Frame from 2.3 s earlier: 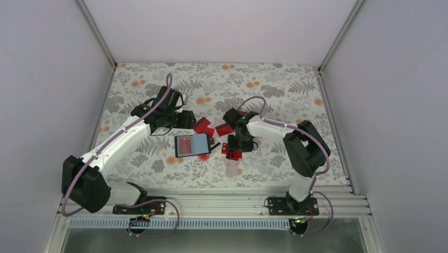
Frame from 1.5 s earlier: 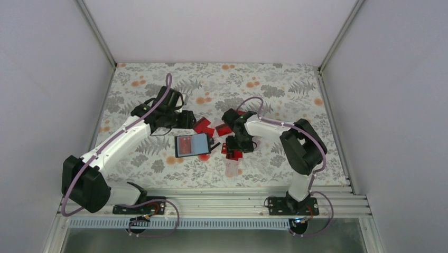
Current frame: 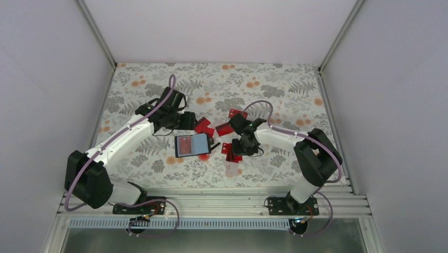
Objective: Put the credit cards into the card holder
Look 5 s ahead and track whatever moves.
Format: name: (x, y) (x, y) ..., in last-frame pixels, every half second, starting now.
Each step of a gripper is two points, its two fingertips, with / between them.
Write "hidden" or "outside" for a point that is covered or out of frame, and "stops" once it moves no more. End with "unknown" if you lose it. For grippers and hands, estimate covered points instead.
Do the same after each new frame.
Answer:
robot's left gripper: (184, 123)/(197, 123) (187, 124)/(200, 124) (212, 143)/(218, 144) (226, 151)/(230, 152) (227, 154)/(230, 155) (228, 155)/(230, 155) (230, 155)/(231, 155) (230, 154)/(232, 155) (230, 154)/(232, 155) (227, 152)/(230, 153) (225, 142)/(229, 143)
robot's right gripper: (237, 153)/(242, 153) (235, 154)/(245, 154) (236, 152)/(247, 154) (238, 151)/(248, 155) (237, 153)/(245, 156) (236, 154)/(241, 157) (240, 154)/(244, 155) (242, 154)/(244, 155) (243, 153)/(243, 154) (244, 150)/(244, 150) (246, 149)/(247, 149)

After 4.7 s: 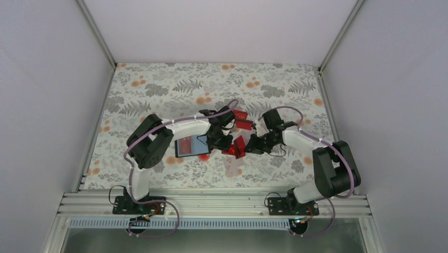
red card with black stripe: (239, 146) (240, 148) (240, 149) (240, 149) (240, 149) (240, 148) (238, 147) (237, 145) (238, 133) (240, 110) (239, 95)
robot's left gripper: (225, 150)/(228, 151) (224, 138)/(228, 139) (221, 131)/(227, 132) (224, 141)/(236, 142) (228, 140)/(239, 140) (230, 141)/(240, 140) (232, 143)/(238, 142) (234, 142)/(234, 142) (235, 131)/(235, 131) (239, 104)/(240, 104) (237, 88)/(238, 88)
robot's right gripper: (245, 151)/(245, 151) (246, 146)/(247, 146) (243, 145)/(251, 146) (240, 148)/(247, 149) (240, 150)/(246, 151) (239, 151)/(245, 152) (238, 150)/(242, 151) (236, 150)/(240, 150) (238, 146)/(248, 147) (234, 119)/(241, 119) (235, 103)/(237, 101)

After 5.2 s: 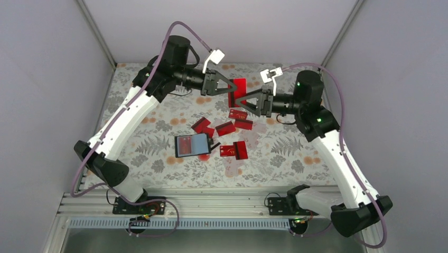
red card with black stripe: (237, 93) (237, 92) (234, 79) (225, 70) (221, 65) (213, 66) (195, 79) (184, 120) (184, 138) (187, 141) (189, 142)
robot's left gripper: (236, 88)/(236, 88) (235, 87)/(235, 88) (221, 78)/(224, 85) (219, 70)/(220, 72) (220, 66)/(220, 68) (220, 61)/(220, 61) (200, 67)/(201, 67) (183, 124)/(184, 124) (184, 140)/(184, 140) (187, 141)/(188, 141) (190, 142)/(190, 142)
robot's right gripper: (237, 101)/(238, 98) (236, 97)/(236, 96) (234, 80)/(234, 80) (223, 69)/(223, 69) (223, 57)/(223, 56) (220, 53)/(220, 53) (219, 62)/(227, 62) (208, 106)/(219, 106) (203, 134)/(211, 134) (205, 144)/(215, 143) (206, 146)/(215, 145)

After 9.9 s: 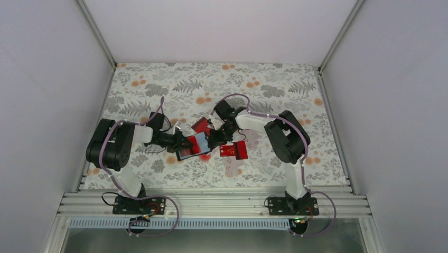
robot's left gripper: (193, 146)/(193, 146) (192, 146)/(192, 146) (190, 147)/(190, 147) (190, 147)/(190, 147) (192, 146)/(192, 146) (192, 146)/(194, 145) (189, 146)/(196, 142) (189, 146)/(199, 142) (188, 146)/(204, 138) (177, 148)/(197, 141) (180, 147)/(196, 142)

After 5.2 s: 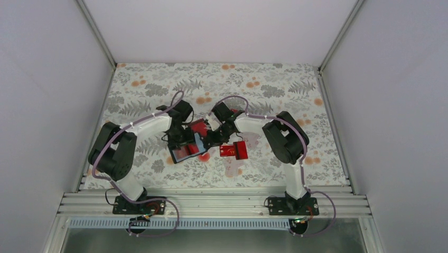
robot's left gripper: (180, 149)/(194, 145) (186, 148)/(197, 144) (189, 148)/(200, 145) (190, 148)/(201, 144) (191, 148)/(201, 144) (194, 146)/(205, 143) (187, 138)/(201, 135) (171, 103)/(194, 102) (158, 103)/(181, 103) (167, 149)/(177, 147) (172, 151)/(178, 150)
robot's right gripper: (205, 147)/(206, 147) (205, 147)/(206, 147) (205, 147)/(206, 147) (204, 147)/(207, 146) (214, 148)/(218, 148) (219, 146)/(224, 145) (225, 137)/(232, 136) (225, 108)/(247, 106) (220, 108)/(241, 105) (193, 141)/(207, 138) (189, 145)/(202, 143)

